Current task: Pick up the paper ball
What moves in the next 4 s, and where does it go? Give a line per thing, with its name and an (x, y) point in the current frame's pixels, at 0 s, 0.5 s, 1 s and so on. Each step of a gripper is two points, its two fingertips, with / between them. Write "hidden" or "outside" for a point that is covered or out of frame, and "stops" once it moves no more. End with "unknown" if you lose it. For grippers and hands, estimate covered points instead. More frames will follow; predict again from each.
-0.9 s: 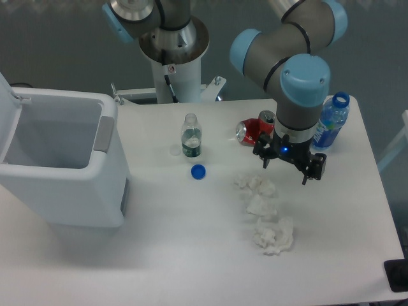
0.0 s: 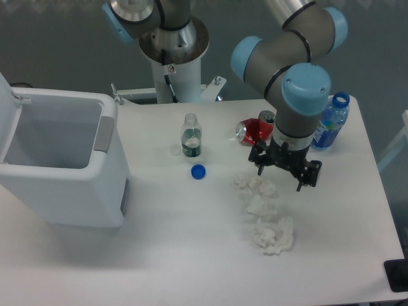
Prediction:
crumpled white paper ball: (270, 237) (270, 237) (270, 237) (270, 237) (270, 237) (270, 237) (270, 237) (277, 226) (282, 219)
gripper: (301, 187)/(265, 172) (280, 202)/(246, 188) (286, 227)/(252, 213) (277, 237)/(248, 224) (277, 237)/(251, 221) (263, 232)/(256, 228) (260, 230)/(260, 230) (273, 225)/(273, 225) (283, 203)/(283, 203)

